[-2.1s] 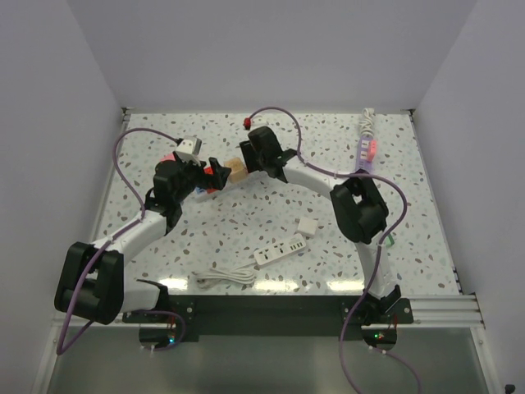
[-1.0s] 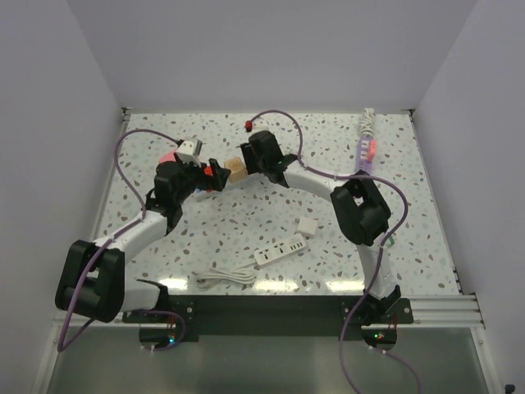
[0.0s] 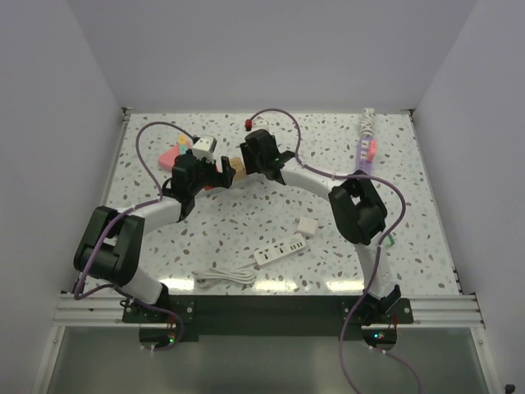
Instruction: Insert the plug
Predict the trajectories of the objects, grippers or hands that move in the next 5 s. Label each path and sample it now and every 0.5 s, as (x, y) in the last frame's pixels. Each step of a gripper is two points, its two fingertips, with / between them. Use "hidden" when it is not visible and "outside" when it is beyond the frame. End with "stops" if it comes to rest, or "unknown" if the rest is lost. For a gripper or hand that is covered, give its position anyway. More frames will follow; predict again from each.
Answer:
robot's left gripper: (212, 165)/(235, 171) (212, 165)/(234, 171) (213, 163)/(235, 169) (212, 164)/(234, 170) (267, 186)/(286, 204) (296, 212)/(314, 229) (300, 213)/(320, 228) (301, 216)/(319, 231) (295, 222)/(312, 241) (296, 214)/(310, 235) (303, 221)/(311, 245)
robot's right gripper: (251, 168)/(267, 162) (251, 168)/(267, 163) (252, 170)/(270, 164) (266, 175)/(293, 166) (321, 182)/(349, 183) (329, 186)/(356, 190) (329, 188)/(356, 192) (328, 188)/(355, 192) (327, 189)/(353, 193) (324, 190)/(350, 193) (322, 191)/(348, 194)

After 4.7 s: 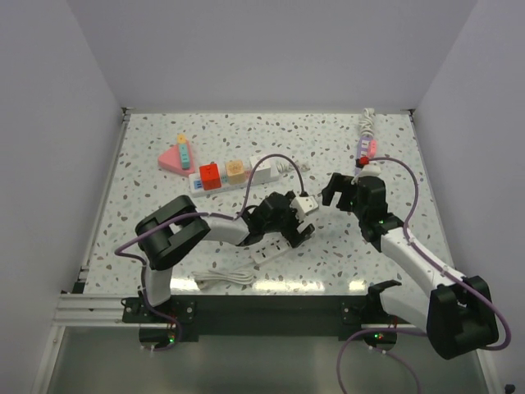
small white power strip: (277, 250) (276, 252) (275, 254) (267, 249) (257, 244) (256, 243) (256, 243) (256, 243) (256, 243) (256, 243) (260, 240)
small white plug adapter: (308, 229) (310, 232) (313, 234) (301, 229) (287, 217) (286, 202) (285, 197) (291, 194) (298, 193) stops
robot's left gripper: (298, 214)/(310, 237) (304, 221)/(311, 246) (308, 223)/(314, 244) (310, 225)/(314, 243) (279, 210)/(286, 227) (280, 191)/(290, 208) (278, 188)/(288, 205) (277, 186)/(288, 202) (247, 199)/(267, 220) (241, 224)/(261, 243) (247, 232)/(263, 246)
robot's right gripper: (323, 190)/(349, 193) (321, 191)/(347, 194) (321, 191)/(346, 194) (319, 192)/(345, 194) (302, 189)/(324, 189) (288, 190)/(302, 188) (283, 195)/(291, 191) (283, 195)/(286, 193) (289, 193)/(294, 191) (292, 197)/(297, 194) (292, 197)/(297, 195)

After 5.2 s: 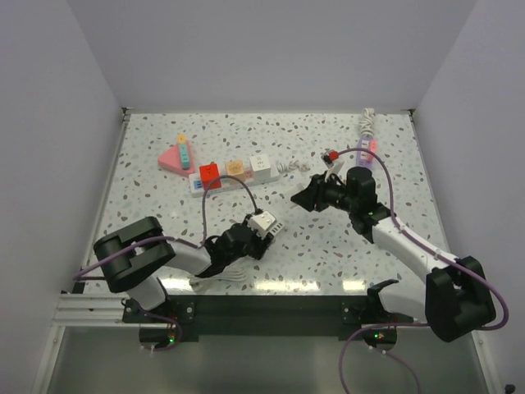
small white power strip: (263, 238) (288, 228) (280, 231) (279, 233) (278, 234) (278, 234) (278, 234) (276, 231) (272, 224) (263, 209) (262, 203)
small white plug adapter: (300, 194) (305, 197) (298, 206) (293, 211) (290, 213) (290, 214) (289, 216) (284, 213) (275, 209) hidden hidden
robot's left gripper: (261, 231)/(272, 241) (287, 219)/(296, 232) (270, 208)/(284, 233) (256, 207)/(272, 230) (258, 212)/(273, 235) (258, 214)/(272, 237) (258, 215)/(272, 238) (260, 216)/(273, 239) (258, 216)/(272, 237) (234, 200)/(254, 216) (230, 199)/(250, 214)
robot's right gripper: (292, 197)/(298, 194) (302, 196)/(309, 194) (294, 211)/(301, 208) (288, 213)/(295, 209) (286, 218)/(293, 213) (286, 218)/(293, 213) (288, 222)/(295, 217) (283, 219)/(290, 214) (274, 214)/(281, 209) (263, 203)/(271, 199) (257, 198)/(264, 193)

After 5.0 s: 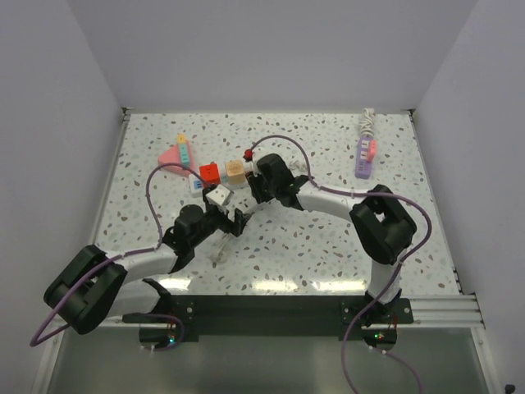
green plug: hidden hidden hidden (384, 240) hidden hidden hidden (381, 238) hidden hidden (297, 197)
robot's left gripper: (230, 200)/(250, 214) (230, 200)/(251, 214) (231, 200)/(251, 215) (234, 200)/(253, 214) (235, 205)/(254, 220) (241, 211)/(258, 227) (241, 212)/(258, 229) (241, 212)/(258, 228) (241, 212)/(257, 228) (244, 215)/(260, 234) (260, 218)/(273, 239)
robot's right gripper: (256, 197)/(263, 193) (256, 195)/(264, 191) (259, 202)/(275, 194) (286, 183)/(314, 176) (342, 203)/(371, 215) (367, 217)/(389, 238) (370, 227)/(386, 246) (379, 229)/(390, 243) (378, 224)/(386, 233) (342, 191)/(352, 194) (284, 197)/(291, 195)

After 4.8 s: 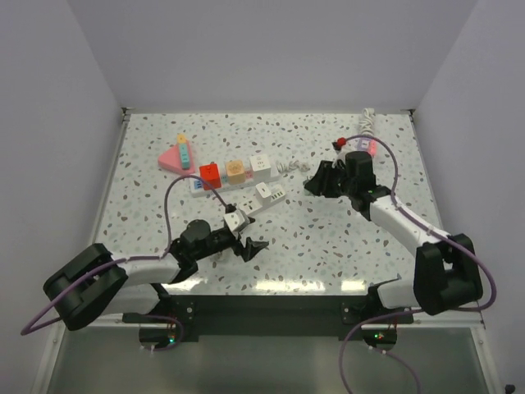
green plug: (310, 189) (280, 207) (266, 221) (257, 232) (258, 236) (258, 237) (262, 238) (260, 240) (252, 241) (247, 241) (245, 240)
robot's left gripper: (255, 220)/(268, 242) (259, 212)/(273, 233) (246, 213)/(260, 236) (251, 216)/(261, 241) (260, 231)/(264, 257) (261, 227)/(266, 251) (270, 231)/(272, 245) (271, 227)/(274, 239) (257, 229)/(257, 229) (242, 218)/(249, 224) (204, 205)/(230, 210)
robot's right gripper: (307, 186)/(316, 186) (275, 207)/(281, 203) (266, 218)/(268, 212) (258, 233)/(258, 227) (259, 236)/(258, 230) (258, 239)/(257, 232) (260, 239)/(259, 233) (258, 236)/(258, 227) (251, 230)/(251, 219) (252, 219)/(264, 209) (246, 237)/(257, 222)

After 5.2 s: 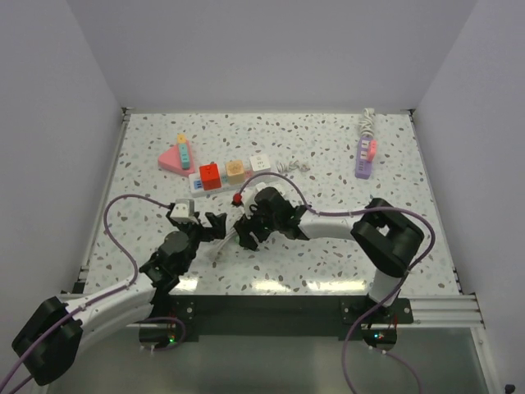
green plug: (244, 240) hidden hidden hidden hidden (245, 218) (246, 223) (247, 228) stops
robot's left gripper: (198, 212)/(224, 213) (197, 212)/(223, 212) (211, 208)/(235, 215) (231, 214)/(251, 225) (240, 211)/(257, 220) (249, 220)/(255, 222) (253, 229)/(253, 229) (251, 235)/(252, 235) (251, 229)/(252, 229) stops
robot's right gripper: (240, 243)/(251, 227) (239, 235)/(246, 225) (244, 218)/(252, 209) (243, 204)/(254, 198) (242, 205)/(252, 199) (241, 210)/(251, 203) (249, 210)/(250, 210) (245, 215)/(264, 205) (244, 225)/(260, 216) (243, 224)/(258, 217) (245, 218)/(254, 214)

